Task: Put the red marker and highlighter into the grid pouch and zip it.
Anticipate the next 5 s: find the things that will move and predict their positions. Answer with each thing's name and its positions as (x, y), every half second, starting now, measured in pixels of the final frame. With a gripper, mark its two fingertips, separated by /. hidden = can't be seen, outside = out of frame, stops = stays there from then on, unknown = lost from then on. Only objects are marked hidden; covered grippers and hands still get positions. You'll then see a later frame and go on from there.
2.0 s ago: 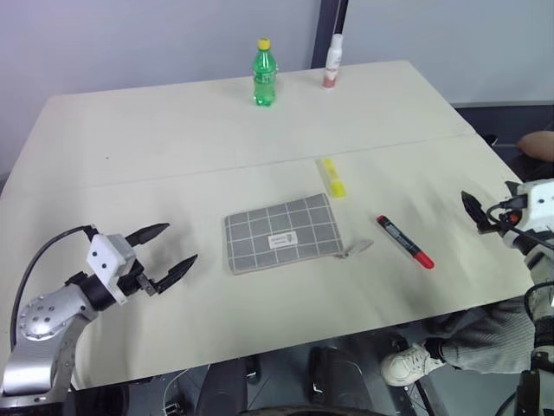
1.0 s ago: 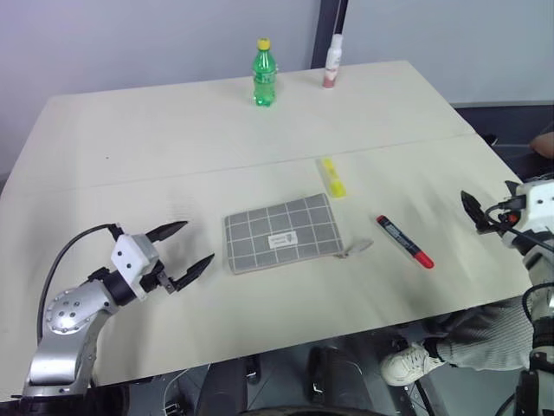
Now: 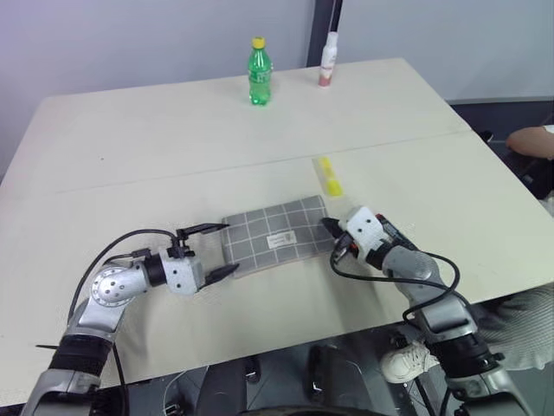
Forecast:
gray grid pouch: (279, 235) (274, 233) (278, 231) (275, 224) (273, 217) (274, 212) (286, 208) (293, 204) (285, 196) (258, 188) (253, 190)
left gripper: (230, 224)/(240, 264) (219, 234)/(223, 273) (249, 228)/(250, 264) (257, 239)/(253, 249) (254, 234)/(252, 242) (255, 228)/(253, 237) (265, 220)/(263, 229) (272, 213)/(269, 223) (261, 206)/(259, 216) (237, 199)/(237, 208) (234, 202)/(233, 211)
right gripper: (321, 220)/(327, 218) (318, 219)/(324, 217) (317, 219)/(322, 218) (316, 222)/(323, 219) (314, 236)/(327, 224) (309, 241)/(321, 231) (277, 240)/(283, 232) (266, 246)/(269, 230) (296, 245)/(309, 207) (317, 187)/(350, 169) (318, 193)/(332, 184)

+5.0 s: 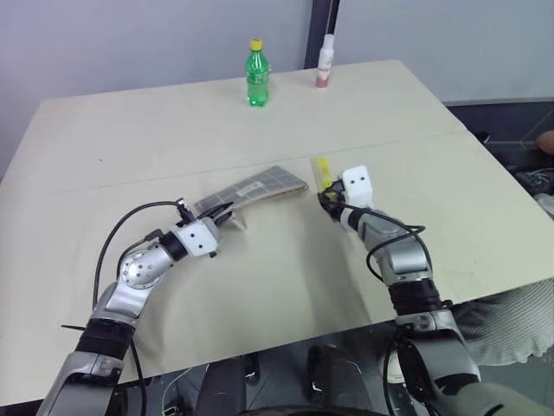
gray grid pouch: (253, 190) (257, 189) (266, 189) (273, 191) (277, 194) (280, 193) (280, 193) (282, 193) (280, 198) (297, 212) (293, 214)
yellow highlighter: (326, 177) (336, 174) (331, 197) (328, 209) (330, 207) (328, 215) (329, 220) (332, 217) (333, 223) (305, 222) (293, 220)
left gripper: (234, 202)/(233, 211) (238, 203)/(238, 211) (249, 202)/(249, 210) (255, 201)/(254, 210) (259, 205)/(258, 213) (260, 204)/(258, 213) (260, 202)/(259, 211) (262, 204)/(260, 213) (263, 206)/(261, 216) (280, 218)/(275, 227) (278, 220)/(274, 230)
right gripper: (318, 193)/(332, 184) (339, 192)/(354, 187) (342, 216)/(354, 206) (343, 230)/(355, 218) (345, 228)/(356, 216) (345, 236)/(356, 222) (346, 239)/(356, 225) (350, 236)/(360, 223) (351, 239)/(361, 225) (318, 235)/(322, 218) (296, 239)/(310, 213)

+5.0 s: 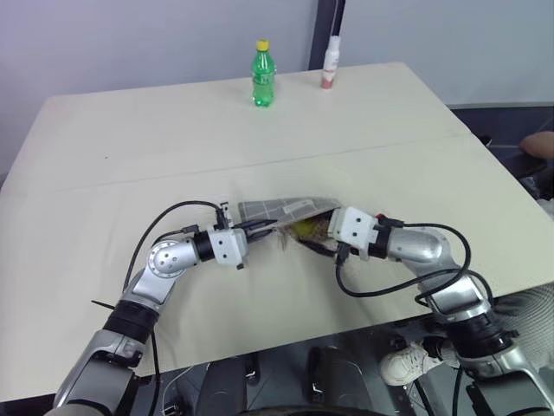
gray grid pouch: (293, 214) (293, 207) (297, 205) (299, 203) (300, 203) (300, 203) (302, 202) (306, 202) (302, 203) (296, 202) (301, 208)
red and black marker: (404, 241) (404, 241) (404, 241) (408, 237) (411, 231) (402, 226) (378, 220) (356, 222) (334, 216) (311, 213) (308, 213)
left gripper: (278, 220)/(274, 230) (271, 212)/(269, 222) (274, 210)/(272, 219) (275, 208)/(273, 217) (276, 206)/(274, 216) (275, 207)/(274, 216) (277, 206)/(275, 215) (282, 205)/(280, 215) (289, 211)/(286, 220) (292, 212)/(288, 221) (287, 218)/(283, 227)
right gripper: (296, 239)/(310, 213) (365, 249)/(391, 226) (412, 260)/(444, 244) (408, 243)/(424, 234) (404, 242)/(417, 233) (407, 246)/(418, 239) (392, 243)/(402, 235) (375, 238)/(383, 228) (355, 227)/(359, 216) (333, 223)/(334, 208) (330, 234)/(337, 208)

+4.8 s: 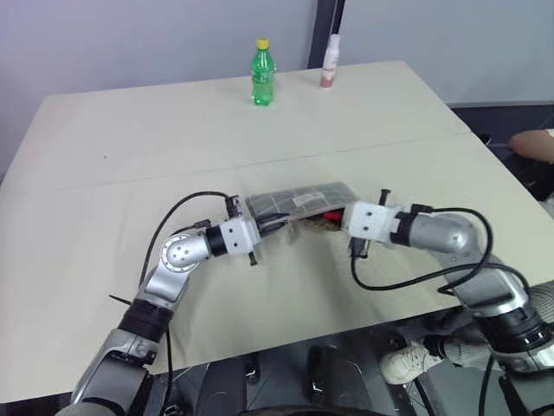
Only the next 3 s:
gray grid pouch: (302, 205) (300, 213) (306, 209) (319, 211) (313, 206) (311, 212) (310, 217)
left gripper: (290, 214)/(287, 223) (281, 224)/(279, 233) (288, 222)/(284, 231) (299, 216)/(296, 224) (296, 217)/(293, 226) (281, 202)/(284, 230) (263, 191)/(274, 231)
right gripper: (329, 223)/(331, 205) (331, 251)/(347, 212) (284, 263)/(305, 238) (279, 238)/(299, 225) (316, 224)/(325, 219) (355, 230)/(371, 219) (361, 249)/(383, 225)

